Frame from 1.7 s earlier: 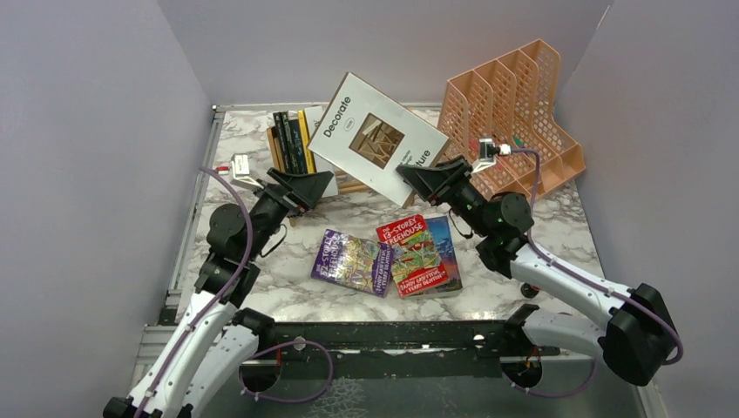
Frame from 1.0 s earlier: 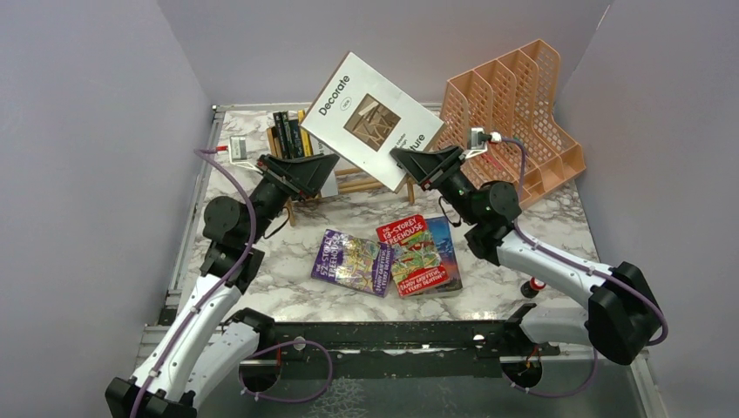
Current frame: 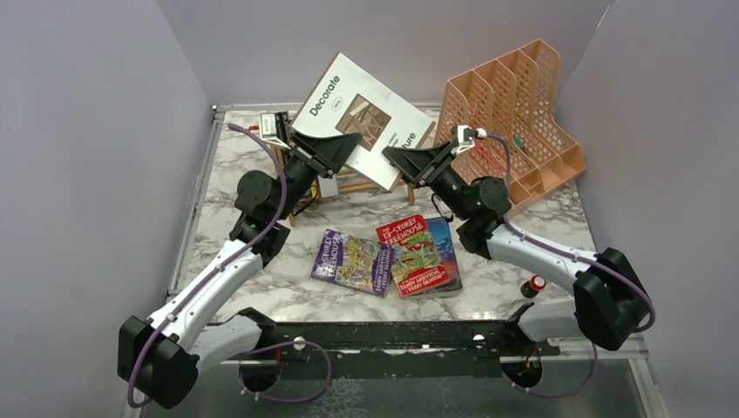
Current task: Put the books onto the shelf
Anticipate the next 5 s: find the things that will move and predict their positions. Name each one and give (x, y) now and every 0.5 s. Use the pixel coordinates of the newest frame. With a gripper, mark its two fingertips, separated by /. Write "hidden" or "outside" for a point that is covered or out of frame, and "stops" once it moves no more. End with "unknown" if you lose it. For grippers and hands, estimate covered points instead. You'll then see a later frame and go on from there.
white Decorate book: (363, 120) (362, 145) (357, 155) (347, 149) (340, 149) stops
purple Treehouse book: (352, 262) (352, 262) (352, 262) (352, 262) (352, 262) (352, 262) (352, 262) (352, 262) (352, 262) (345, 269) (341, 272)
robot's left gripper: (355, 133)/(358, 131) (352, 128)/(361, 126) (347, 157)/(357, 157) (342, 146)/(352, 146) (329, 149)/(344, 148) (327, 143)/(348, 142) (309, 144)/(333, 142) (311, 229)/(328, 228) (316, 252)/(331, 248) (306, 248)/(321, 242) (305, 248)/(321, 242)
robot's right gripper: (385, 148)/(382, 151) (401, 171)/(405, 177) (406, 188)/(418, 195) (403, 195)/(417, 203) (398, 201)/(411, 209) (396, 203)/(410, 212) (392, 202)/(412, 208) (384, 229)/(406, 227) (358, 243)/(377, 237) (358, 260)/(366, 254) (360, 260)/(360, 260)

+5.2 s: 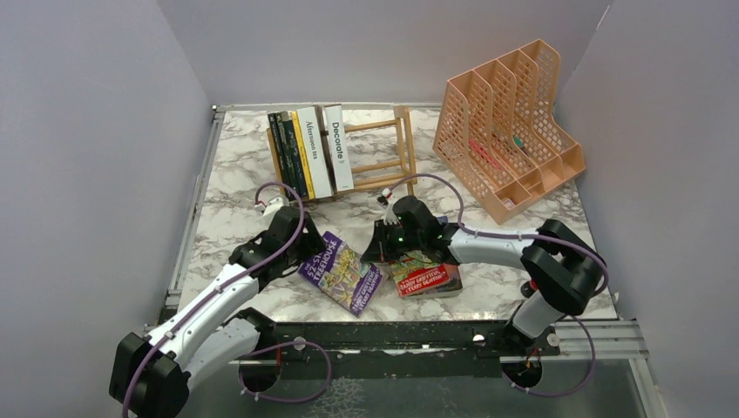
purple Treehouse book: (341, 272) (351, 269) (351, 268) (352, 254) (353, 241) (353, 228) (352, 228) (353, 209) (356, 154) (368, 112) (368, 129)
robot's left gripper: (300, 254)/(324, 242) (306, 271)/(329, 258) (319, 269)/(334, 260) (316, 263)/(334, 253) (313, 245)/(334, 229) (335, 222)/(345, 211) (345, 210)/(348, 208) (338, 205)/(341, 204) (347, 134)/(353, 134) (361, 92)/(367, 92) (359, 112)/(365, 111)
robot's right gripper: (363, 259)/(363, 259) (368, 258)/(373, 259) (350, 262)/(361, 262) (351, 261)/(352, 261) (353, 240)/(354, 240) (354, 224)/(354, 224) (359, 224)/(359, 224) (369, 214)/(379, 214) (402, 199)/(421, 202) (413, 205)/(433, 208) (413, 208)/(433, 211)

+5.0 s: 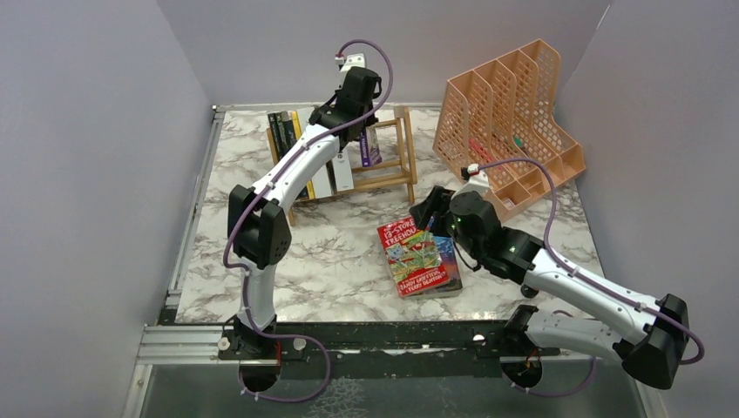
purple Treehouse book: (368, 129) (356, 135) (358, 140) (358, 148) stops
robot's left gripper: (359, 112)/(364, 111) (345, 118)/(350, 117) (350, 125)/(355, 124) (344, 125)/(356, 123) (341, 124)/(350, 123) (333, 95)/(355, 93) (340, 152)/(372, 155) (357, 229)/(382, 226) (374, 254)/(398, 253) (387, 256)/(407, 250) (393, 249)/(395, 248)
robot's right gripper: (413, 208)/(433, 211) (413, 208)/(434, 211) (413, 208)/(434, 211) (413, 208)/(434, 211) (413, 208)/(434, 211) (410, 210)/(434, 214) (419, 211)/(446, 215) (413, 232)/(433, 235) (420, 236)/(422, 236) (414, 236)/(416, 236) (412, 236)/(414, 236)

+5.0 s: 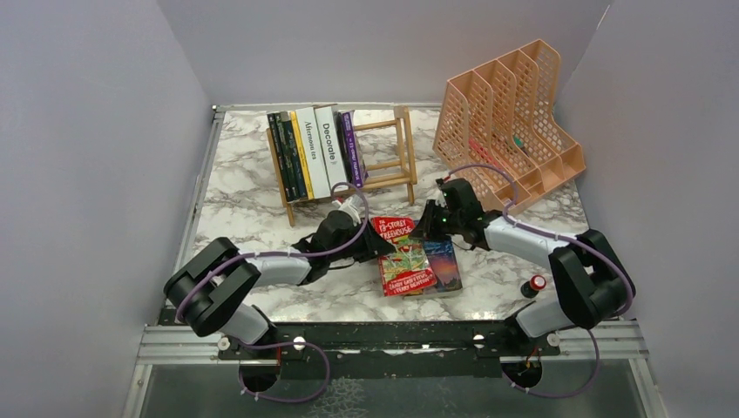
red Treehouse book: (403, 255) (390, 248) (382, 191) (376, 129) (368, 130) (360, 147) stops
robot's left gripper: (393, 249)/(395, 248) (383, 241)/(386, 241) (374, 186)/(378, 187) (368, 125)/(372, 125) (364, 117)/(368, 116) (353, 138)/(357, 138) (352, 139)/(359, 137) (343, 127)/(351, 126) (330, 126)/(358, 123) (375, 213)/(400, 213) (391, 242)/(407, 241)
robot's right gripper: (412, 236)/(414, 236) (418, 223)/(433, 227) (433, 201)/(451, 207) (438, 208)/(456, 215) (438, 214)/(455, 221) (435, 220)/(453, 227) (434, 221)/(451, 229) (434, 222)/(451, 229) (432, 219)/(456, 227) (432, 237)/(457, 244) (430, 241)/(448, 246)

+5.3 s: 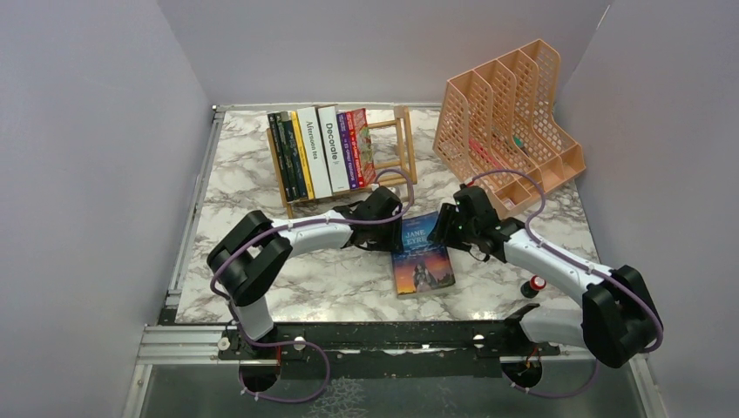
blue Jane Eyre book: (419, 255) (419, 255) (419, 255) (416, 251) (416, 249) (412, 229) (408, 208) (403, 194) (403, 194) (403, 194) (383, 181)
robot's left gripper: (392, 249)/(403, 250) (393, 248)/(401, 249) (393, 248)/(401, 248) (391, 247)/(400, 248) (389, 245)/(398, 246) (375, 217)/(394, 219) (368, 201)/(395, 209) (383, 208)/(398, 223) (381, 205)/(388, 216) (385, 190)/(391, 196) (368, 187)/(375, 189)
robot's right gripper: (428, 238)/(443, 242) (431, 241)/(448, 246) (428, 242)/(442, 245) (417, 236)/(426, 239) (425, 236)/(426, 237) (428, 220)/(429, 220) (424, 200)/(425, 199) (423, 187)/(423, 185) (425, 189)/(425, 187) (423, 186)/(423, 184) (415, 176)/(427, 168)

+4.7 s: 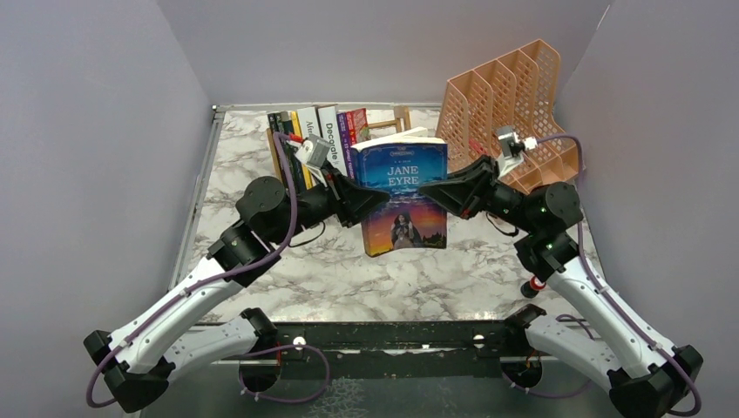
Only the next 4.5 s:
blue Jane Eyre book: (401, 194) (370, 172) (370, 141) (376, 131) (374, 136) (373, 140) stops
robot's left gripper: (385, 190)/(390, 194) (347, 178)/(354, 179) (368, 125)/(376, 125) (360, 124)/(367, 122) (362, 128)/(368, 126) (364, 136)/(371, 135) (359, 137)/(366, 136) (350, 108)/(367, 106) (312, 131)/(349, 127) (241, 175)/(283, 166)
robot's right gripper: (420, 184)/(420, 183) (417, 174)/(433, 169) (424, 177)/(443, 176) (425, 182)/(445, 181) (424, 183)/(444, 183) (423, 185)/(442, 186) (422, 186)/(442, 187) (422, 186)/(442, 187) (428, 194)/(450, 197) (471, 174)/(505, 180)

